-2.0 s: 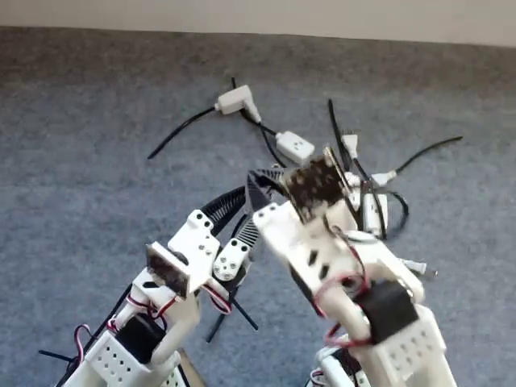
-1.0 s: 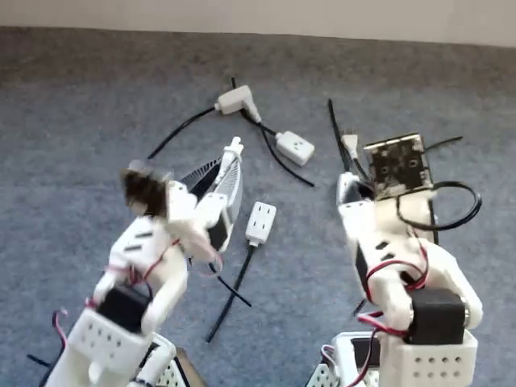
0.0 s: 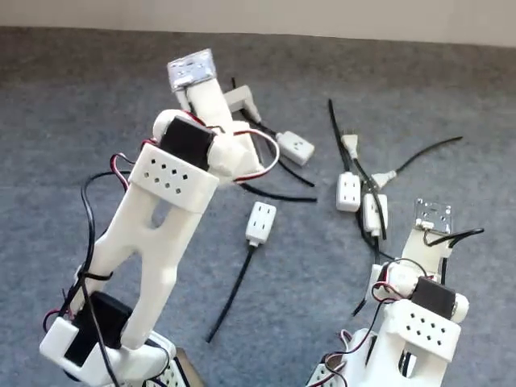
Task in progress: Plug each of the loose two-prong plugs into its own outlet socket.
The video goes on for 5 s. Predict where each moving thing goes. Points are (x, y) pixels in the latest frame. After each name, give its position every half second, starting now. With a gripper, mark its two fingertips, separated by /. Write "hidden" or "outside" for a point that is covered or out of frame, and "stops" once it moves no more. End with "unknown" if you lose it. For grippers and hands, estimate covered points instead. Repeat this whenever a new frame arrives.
white two-prong plug with black cord: (226, 171) (248, 189) (265, 204) (262, 210) (263, 210) (263, 210) (225, 224) (211, 232) (199, 242) (193, 249) (193, 249)
white outlet socket with black cord: (260, 223) (260, 223) (260, 223) (260, 223) (260, 223) (260, 222) (218, 239) (204, 242) (194, 248) (191, 253) (190, 253)
left gripper: (219, 174)/(228, 166) (240, 189)/(250, 190) (257, 203)/(267, 210) (256, 207)/(266, 215) (256, 207)/(267, 215) (256, 206)/(267, 214) (218, 223)/(229, 229) (205, 232)/(217, 237) (192, 241)/(206, 246) (187, 245)/(204, 259) (189, 242)/(205, 269)
right gripper: (385, 273)/(411, 278) (388, 276)/(413, 284) (390, 279)/(414, 288) stops

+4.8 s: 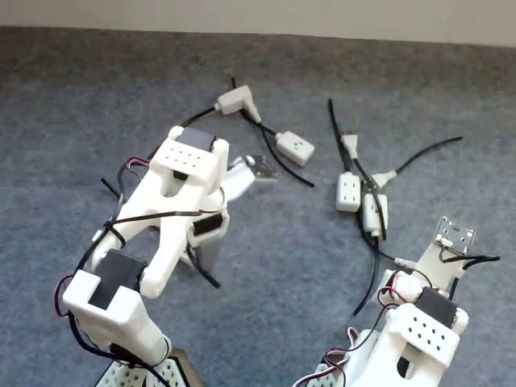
white two-prong plug with black cord: (193, 249) (192, 250) (190, 249) (188, 245) (186, 239) (185, 234) stops
white outlet socket with black cord: (190, 253) (188, 253) (186, 252) (183, 248) (181, 244) stops
left gripper: (189, 244)/(207, 269) (189, 241)/(203, 270) (190, 238)/(198, 269) (190, 233)/(195, 265) (187, 228)/(191, 260) (183, 226)/(184, 257) (183, 219)/(186, 248) (186, 192)/(190, 221) (188, 175)/(194, 208) (180, 200)/(183, 237) (171, 226)/(171, 267)

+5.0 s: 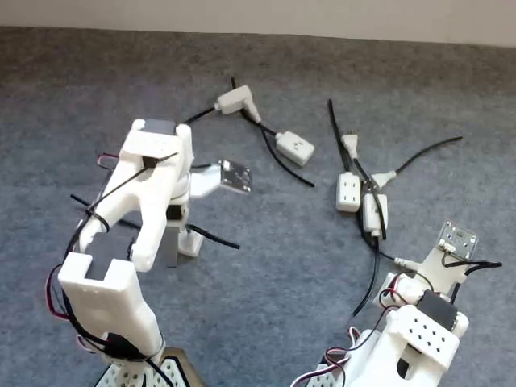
white two-prong plug with black cord: (183, 235) (189, 239) (191, 221) (196, 134) (218, 93) (242, 122) stops
white outlet socket with black cord: (181, 240) (179, 244) (180, 225) (184, 139) (206, 97) (226, 117) stops
left gripper: (171, 226)/(171, 267) (178, 232)/(178, 260) (179, 213)/(179, 241) (181, 127)/(187, 151) (198, 88)/(208, 110) (214, 108)/(223, 130) (184, 74)/(228, 81) (171, 132)/(212, 132) (162, 147)/(201, 143) (155, 143)/(192, 135) (155, 142)/(192, 134)
right gripper: (389, 282)/(414, 292) (389, 282)/(414, 292) (389, 282)/(414, 292) (389, 282)/(414, 292) (389, 282)/(414, 292) (389, 282)/(414, 292) (398, 274)/(422, 283) (410, 237)/(437, 245) (374, 201)/(408, 207) (341, 184)/(377, 186) (337, 190)/(366, 191)

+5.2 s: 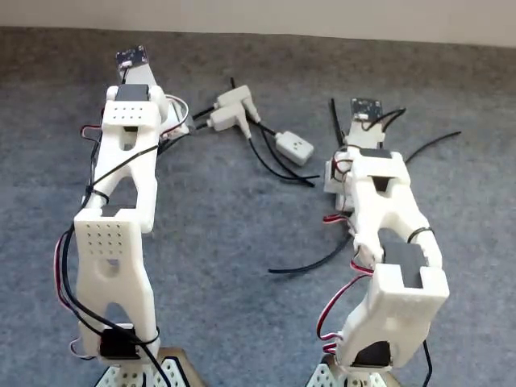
white outlet socket with black cord: (348, 191) (350, 183) (364, 146) (308, 166) (253, 186) (219, 199) (217, 200) (217, 200) (215, 199) (213, 199) (211, 198)
white outlet socket with black cord: (362, 216) (359, 217) (345, 227) stops
white two-prong plug with taped black cord: hidden hidden (402, 231) (369, 229) (336, 227) (308, 234) (299, 243) (299, 243) (298, 238) (297, 230) (295, 222)
left gripper: (155, 142)/(192, 134) (155, 142)/(192, 134) (155, 142)/(192, 134) (126, 139)/(162, 128) (98, 137)/(133, 123) (81, 135)/(115, 119) (81, 135)/(115, 119) (83, 136)/(117, 120) stops
right gripper: (335, 193)/(361, 193) (337, 182)/(363, 183) (350, 143)/(377, 145) (295, 166)/(322, 166) (240, 189)/(267, 187) (206, 191)/(236, 189) (205, 159)/(241, 157) (240, 138)/(275, 133) (268, 152)/(297, 144) (276, 182)/(298, 175) (284, 213)/(299, 205)

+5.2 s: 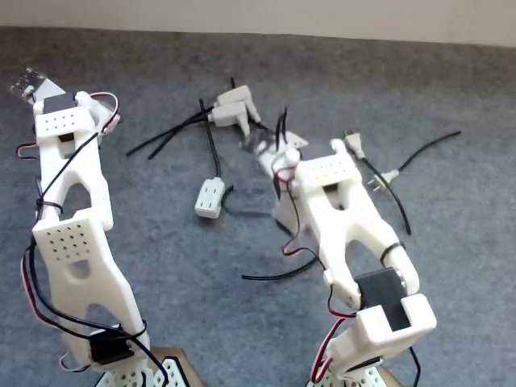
white two-prong plug with taped black cord: (294, 219) (309, 195) (323, 170) (338, 145) (351, 165) (369, 173) (391, 162) (373, 155) (345, 156) (322, 183) (299, 210)
left gripper: (86, 137)/(120, 121) (105, 133)/(140, 119) (123, 129)/(159, 116) (141, 125)/(179, 114) (187, 125)/(228, 123) (227, 128)/(269, 133) (257, 135)/(295, 143) (298, 174)/(333, 199) (292, 174)/(327, 201) (279, 166)/(315, 191) (267, 158)/(304, 181)
right gripper: (288, 226)/(299, 218) (302, 202)/(315, 194) (316, 177)/(330, 170) (331, 153)/(346, 146) (339, 161)/(359, 153) (354, 160)/(375, 154) (378, 148)/(397, 146) (357, 146)/(377, 150) (331, 149)/(348, 155) (309, 174)/(325, 173) (287, 199)/(302, 192)

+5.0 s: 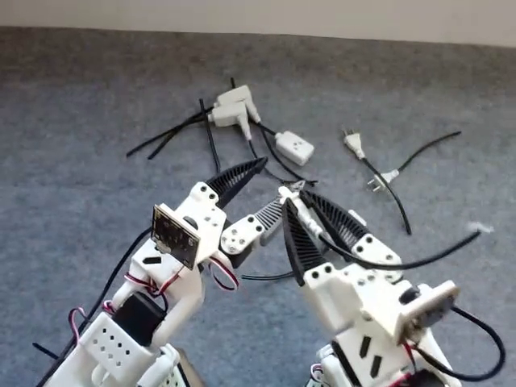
white two-prong plug with taped black cord: (299, 210) (294, 204) (288, 199) (279, 201) (279, 197) (269, 208) (271, 212) (271, 214) (270, 216) (271, 220) (268, 218)
left gripper: (267, 158)/(304, 181) (270, 161)/(306, 185) (271, 163)/(306, 187) (266, 160)/(302, 182) (260, 155)/(296, 176) (261, 155)/(296, 175) (262, 156)/(298, 176) (262, 157)/(298, 177) (262, 157)/(299, 178) (263, 158)/(300, 179) (258, 156)/(295, 175)
right gripper: (287, 199)/(302, 192) (283, 193)/(297, 185) (277, 188)/(291, 180) (267, 191)/(281, 183) (264, 193)/(281, 180) (257, 207)/(272, 195) (258, 214)/(275, 199) (259, 220)/(277, 203) (260, 224)/(278, 207) (263, 227)/(279, 214) (260, 223)/(276, 212)

